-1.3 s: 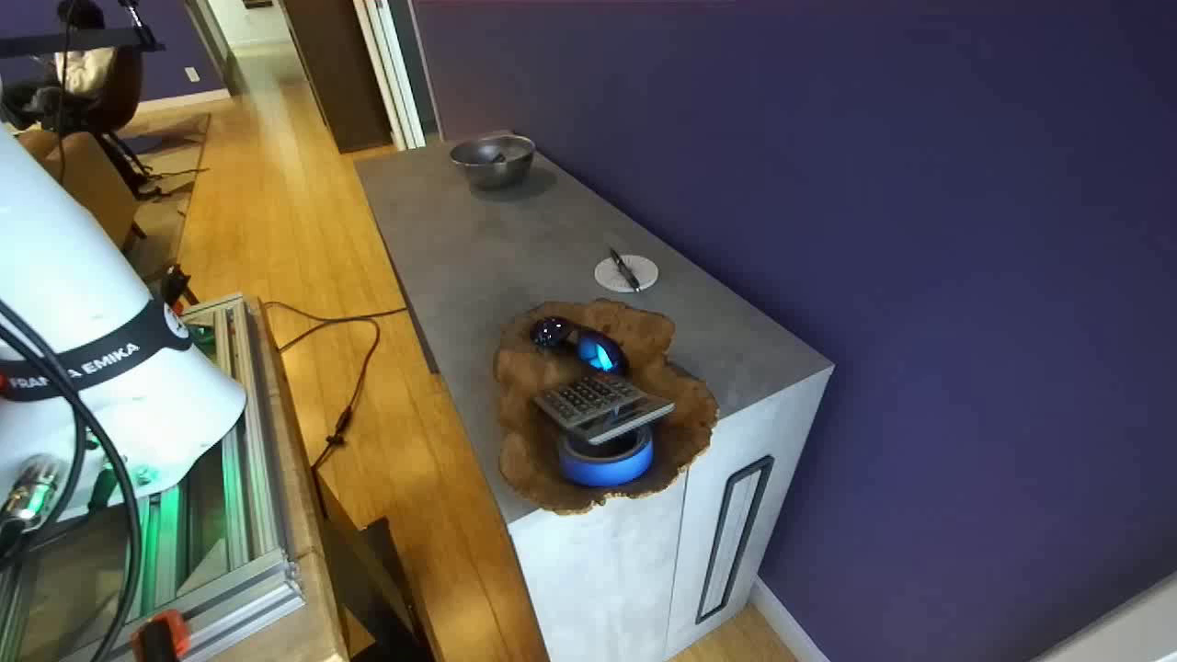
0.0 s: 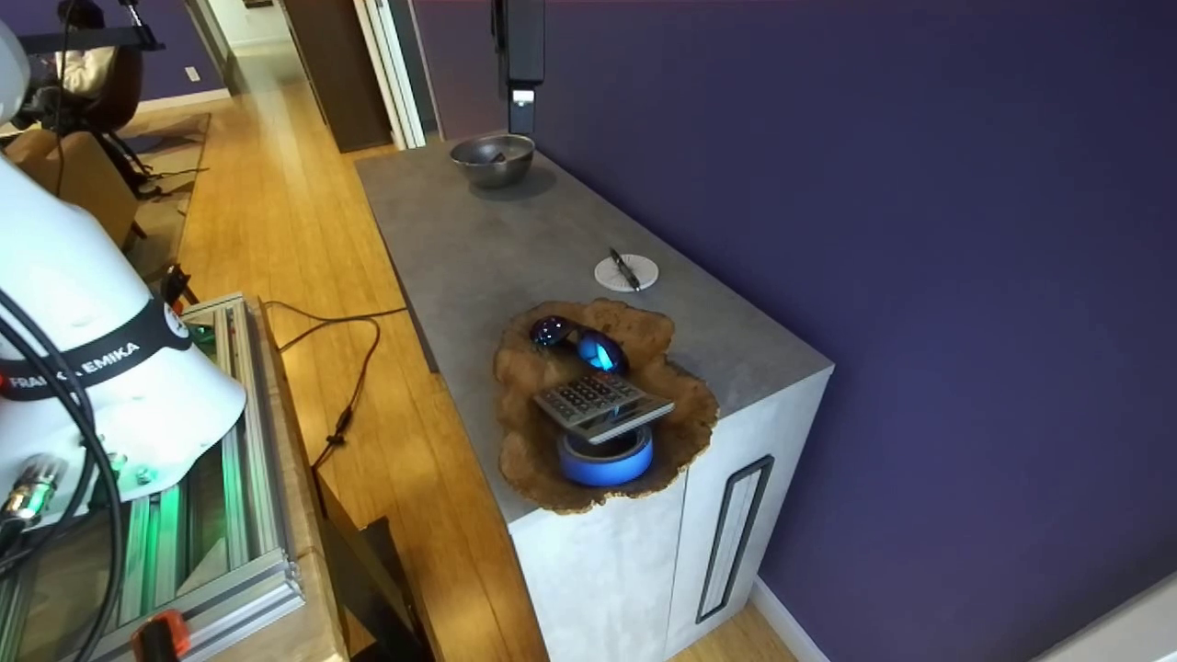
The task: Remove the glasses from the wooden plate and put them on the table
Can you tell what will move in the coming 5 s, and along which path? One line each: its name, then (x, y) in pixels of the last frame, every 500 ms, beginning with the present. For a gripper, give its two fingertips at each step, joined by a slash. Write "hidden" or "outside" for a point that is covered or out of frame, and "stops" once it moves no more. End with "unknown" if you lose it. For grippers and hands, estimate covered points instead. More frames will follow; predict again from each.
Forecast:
black sunglasses with blue lenses: (579, 344) (579, 344) (579, 344) (579, 344) (578, 344) (573, 345) (568, 345) (559, 319) (547, 273) (531, 231) (503, 200)
gripper: (524, 131)/(514, 102) (540, 162)/(543, 130) (578, 295)/(604, 262) (564, 343)/(600, 313) (568, 341)/(597, 313) (576, 354)/(593, 338) (567, 354)/(572, 350) (569, 323)/(572, 319) (550, 243)/(549, 241) (545, 238)/(543, 235) (513, 197)/(509, 197)

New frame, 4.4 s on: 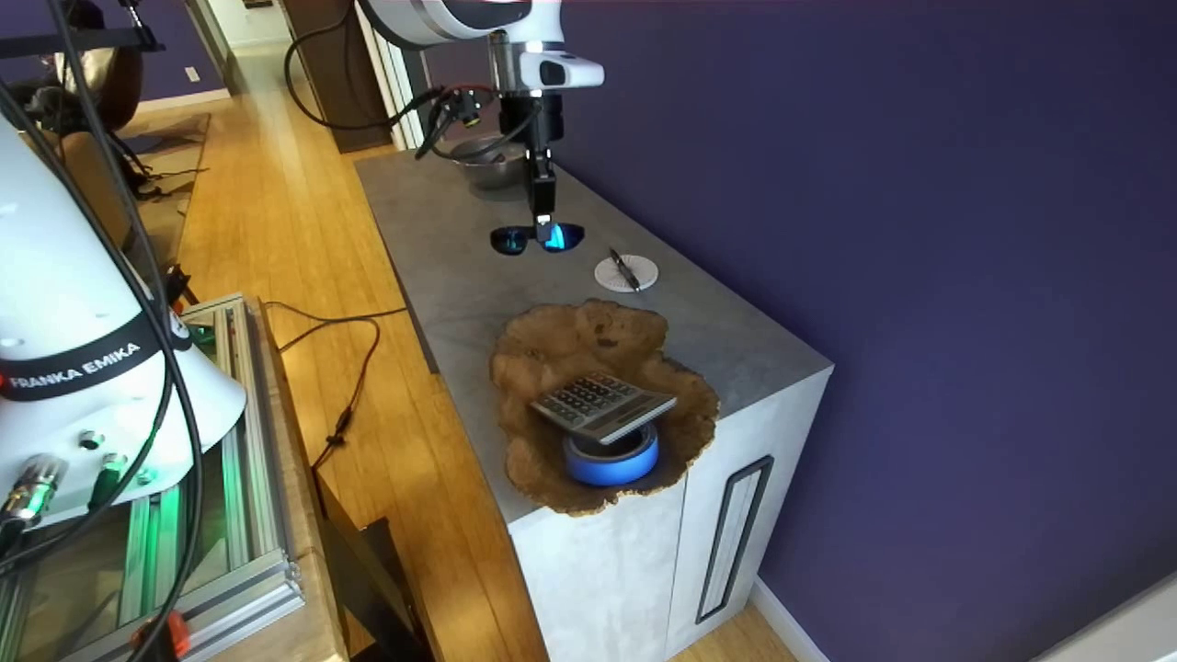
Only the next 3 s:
black sunglasses with blue lenses: (537, 237) (508, 206) (498, 184) (515, 175) (532, 166) (547, 165) (557, 171)
gripper: (546, 240)/(545, 238) (518, 206)/(515, 205) (512, 180)/(508, 181) (517, 179)/(511, 181) (536, 156)/(530, 159) (559, 161)/(553, 165) (570, 164)/(560, 172)

